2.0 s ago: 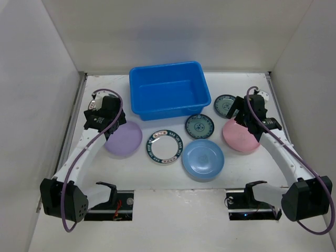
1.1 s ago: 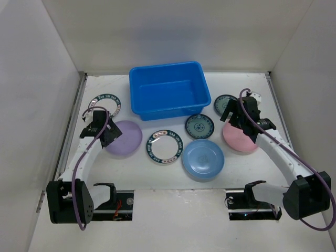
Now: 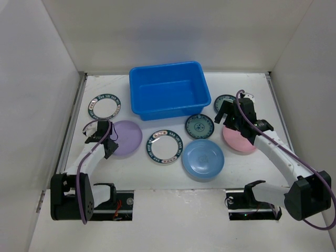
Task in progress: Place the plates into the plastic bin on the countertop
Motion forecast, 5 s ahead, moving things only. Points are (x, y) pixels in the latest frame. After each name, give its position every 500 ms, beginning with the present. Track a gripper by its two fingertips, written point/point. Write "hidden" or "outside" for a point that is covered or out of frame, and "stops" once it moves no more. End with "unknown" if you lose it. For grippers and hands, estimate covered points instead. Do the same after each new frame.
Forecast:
purple plate: (123, 138) (121, 137) (120, 88) (157, 76) (163, 88) (165, 91) stops
pink plate: (242, 135) (242, 135) (242, 135) (242, 135) (242, 135) (242, 135) (242, 135) (242, 136) (245, 141) (226, 91) (184, 87)
robot's left gripper: (109, 153)/(112, 150) (106, 148)/(107, 147) (99, 105)/(100, 104) (139, 82)/(140, 81) (148, 92)/(149, 92) (144, 90)/(160, 86) (125, 62)/(146, 56) (115, 103)/(137, 97) (108, 121)/(129, 115) (129, 140)/(149, 136) (135, 150)/(155, 147)
robot's right gripper: (216, 118)/(232, 124) (216, 118)/(232, 124) (217, 116)/(233, 122) (223, 116)/(239, 123) (229, 120)/(245, 128) (226, 130)/(240, 136) (220, 135)/(232, 139) (222, 137)/(225, 137) (228, 131)/(228, 131) (209, 73)/(209, 73) (167, 82)/(167, 82)

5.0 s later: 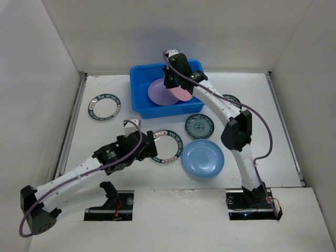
pink plate: (182, 87) (169, 90) stops
white plate with green rim: (164, 146) (164, 146) (164, 146) (164, 146) (165, 146) (166, 145) (160, 135) (159, 94) (167, 89) (169, 90) (169, 91)
robot's left gripper: (135, 150)/(155, 147) (135, 153)/(155, 151) (138, 156)/(158, 156) (133, 155)/(150, 148) (147, 156)/(156, 151) (153, 150)/(154, 150) (144, 140)/(145, 139) (142, 93)/(143, 93) (157, 88)/(157, 88) (153, 85)/(160, 82) (147, 74)/(163, 69)
robot's right gripper: (166, 83)/(166, 83) (155, 90)/(155, 90) (149, 89)/(160, 85) (173, 83)/(187, 80) (197, 117)/(210, 116) (200, 122)/(213, 121) (198, 121)/(211, 121) (207, 118)/(220, 119) (217, 119)/(230, 122) (219, 141)/(230, 147) (218, 154)/(225, 159)

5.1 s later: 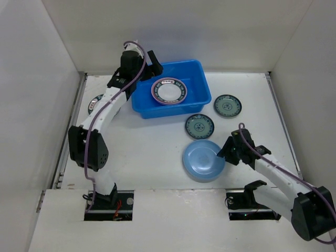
light blue plate: (204, 160) (189, 149) (172, 118) (168, 92) (170, 88) stops
white plate with green rim: (104, 107) (104, 107) (104, 107) (104, 107) (104, 107) (104, 107) (105, 104) (122, 76) (148, 62) (170, 81) (170, 87)
robot's left gripper: (145, 73)/(162, 67) (106, 101)/(125, 92) (95, 136)/(112, 124) (100, 144)/(114, 130) (101, 142)/(109, 125) (102, 133)/(104, 120) (101, 116)/(101, 111) (101, 97)/(101, 96) (140, 65)/(140, 65) (159, 88)/(160, 88) (155, 90)/(166, 82)
robot's right gripper: (218, 155)/(224, 159) (210, 154)/(210, 154) (192, 99)/(192, 99) (186, 83)/(186, 83) (182, 86)/(192, 88) (195, 81)/(208, 84) (206, 115)/(217, 118) (214, 124)/(225, 128) (225, 129)/(235, 135) (226, 128)/(236, 135) (226, 126)/(233, 134)

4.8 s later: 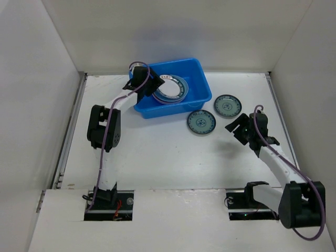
small green patterned plate: (228, 106) (228, 106) (227, 105) (236, 91) (212, 48) (183, 77) (172, 87) stops
robot's left gripper: (156, 89)/(164, 82) (155, 80)/(171, 73) (146, 92)/(166, 90) (145, 131)/(165, 131) (145, 144)/(165, 143) (138, 150)/(157, 147) (139, 152)/(158, 149) (168, 145)/(182, 138) (189, 140)/(196, 133) (193, 133)/(196, 128) (194, 130)/(195, 130)
robot's right gripper: (226, 127)/(234, 134) (231, 120)/(235, 128) (232, 111)/(232, 115) (238, 107)/(238, 107) (221, 60)/(221, 60) (188, 87)/(188, 87) (178, 83)/(186, 89) (197, 75)/(206, 82) (215, 107)/(224, 112) (225, 114)/(234, 119) (234, 113)/(242, 119)

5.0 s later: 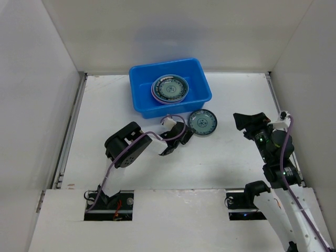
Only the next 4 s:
small green patterned plate: (203, 122) (201, 110) (175, 72) (171, 83) (171, 87) stops
robot's left gripper: (194, 131)/(195, 130) (188, 119)/(189, 119) (161, 77)/(162, 77) (162, 89)/(162, 88) (154, 87)/(169, 82) (128, 97)/(149, 95) (96, 134)/(117, 128) (94, 142)/(115, 135) (94, 142)/(115, 135)
robot's right gripper: (235, 113)/(243, 119) (241, 112)/(249, 119) (239, 114)/(247, 121) (239, 114)/(248, 120) (239, 114)/(248, 120) (241, 110)/(257, 119) (243, 128)/(261, 137) (241, 132)/(259, 140) (240, 132)/(258, 140)

